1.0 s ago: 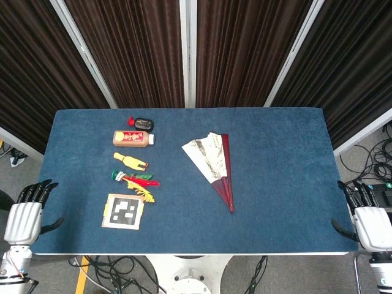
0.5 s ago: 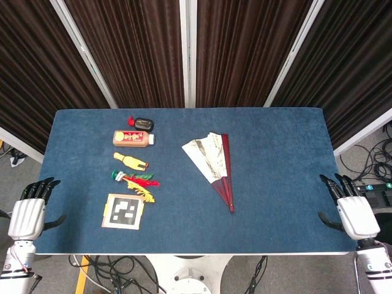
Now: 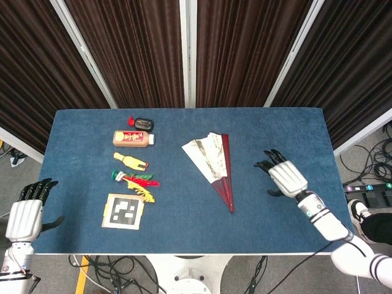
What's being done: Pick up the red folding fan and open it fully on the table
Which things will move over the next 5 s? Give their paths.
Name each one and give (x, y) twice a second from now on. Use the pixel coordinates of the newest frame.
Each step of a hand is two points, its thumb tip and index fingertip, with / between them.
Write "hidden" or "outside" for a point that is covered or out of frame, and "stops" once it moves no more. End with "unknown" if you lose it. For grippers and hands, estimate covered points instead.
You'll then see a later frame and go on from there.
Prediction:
red folding fan: (214, 163) (214, 163) (213, 163) (212, 162) (216, 156) (218, 156) (208, 147) (194, 144) (184, 144) (180, 146) (180, 148)
left hand: (64, 217)/(58, 182) (62, 216)/(56, 181) (61, 216)/(55, 182) (62, 215)/(54, 180) (67, 204)/(59, 169) (86, 183)/(78, 145) (130, 170)/(125, 135) (160, 169)/(154, 135) (177, 171)/(168, 140) (181, 168)/(169, 145) (178, 161)/(166, 149)
right hand: (268, 191)/(254, 165) (240, 180)/(229, 162) (226, 175)/(218, 163) (221, 173)/(213, 164) (221, 164)/(215, 154) (220, 154)/(216, 146) (210, 144)/(204, 136) (194, 140)/(187, 131) (183, 140)/(176, 130) (179, 142)/(171, 133) (179, 143)/(172, 134)

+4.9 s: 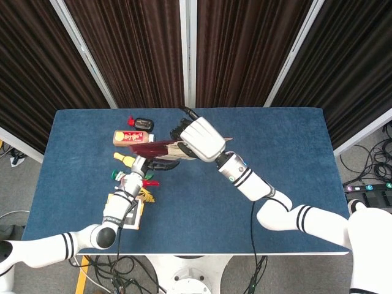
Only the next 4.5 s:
red folding fan: (179, 148) (181, 149) (186, 147) (190, 148) (192, 150) (193, 149) (202, 153) (215, 157) (233, 165) (227, 168)
left hand: (179, 162)/(167, 149) (174, 157)/(163, 151) (164, 161)/(157, 152) (152, 165)/(149, 153) (139, 167)/(139, 156) (135, 165)/(139, 155) (140, 164)/(148, 142) (142, 166)/(153, 136) (139, 165)/(147, 133) (126, 160)/(129, 126)
right hand: (178, 143)/(171, 134) (182, 142)/(175, 132) (195, 141)/(188, 133) (207, 143)/(200, 135) (215, 149)/(209, 143) (220, 156)/(213, 150) (226, 164)/(220, 160) (238, 175)/(231, 167) (258, 188)/(246, 168) (269, 191)/(258, 172)

